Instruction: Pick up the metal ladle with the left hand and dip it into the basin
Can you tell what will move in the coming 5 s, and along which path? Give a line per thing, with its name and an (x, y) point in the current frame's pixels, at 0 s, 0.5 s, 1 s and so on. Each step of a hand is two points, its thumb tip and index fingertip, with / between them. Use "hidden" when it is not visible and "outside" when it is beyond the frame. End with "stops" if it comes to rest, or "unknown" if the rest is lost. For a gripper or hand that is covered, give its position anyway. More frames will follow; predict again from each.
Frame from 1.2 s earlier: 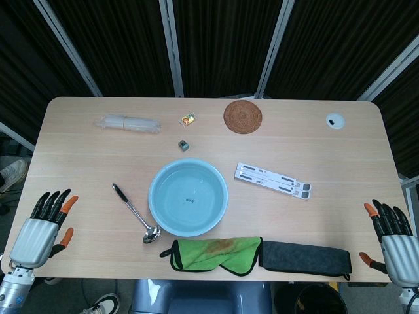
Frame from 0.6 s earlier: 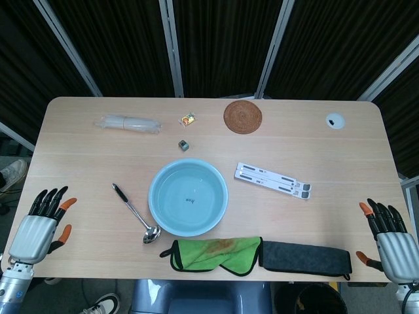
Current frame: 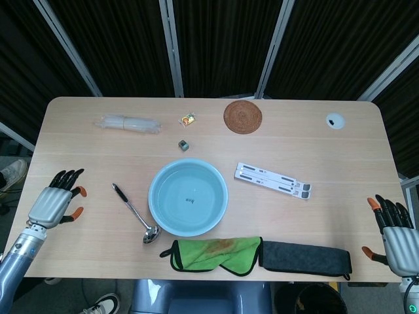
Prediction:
metal ladle with black handle: (137, 215) (137, 215) (137, 215) (137, 215) (137, 215) (137, 215) (137, 215) (137, 216) (134, 223) (129, 234) (132, 236)
left robot hand: (82, 208)/(85, 195) (104, 204)/(106, 192) (130, 207)/(135, 196) (134, 212)/(138, 201) (127, 212)/(131, 203) (127, 211)/(130, 203) (128, 210)/(130, 204) (126, 211)/(128, 206) (122, 218)/(123, 213) (115, 230)/(116, 225) (117, 233)/(118, 228)
right robot hand: (363, 247)/(368, 198) (368, 243)/(376, 194) (373, 241)/(384, 192) (379, 241)/(392, 191) stops

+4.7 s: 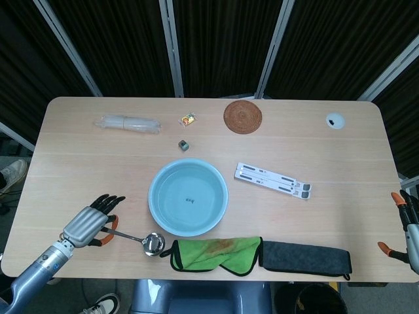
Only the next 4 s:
metal ladle with black handle: (128, 237) (135, 235) (137, 216) (141, 196) (155, 184) (172, 183) (180, 188) (181, 192) (181, 193)
left robot hand: (113, 235)/(113, 230) (119, 231)/(120, 226) (121, 213)/(122, 207) (126, 194)/(127, 188) (140, 183)/(140, 178) (157, 180)/(158, 175) (165, 184)/(166, 179) (166, 188)/(167, 183) (166, 188)/(167, 183)
right robot hand: (378, 243)/(392, 193) (379, 244)/(393, 194) (382, 243)/(398, 193) (382, 242)/(398, 192) (381, 241)/(396, 191) (383, 240)/(399, 190) (385, 240)/(402, 189) stops

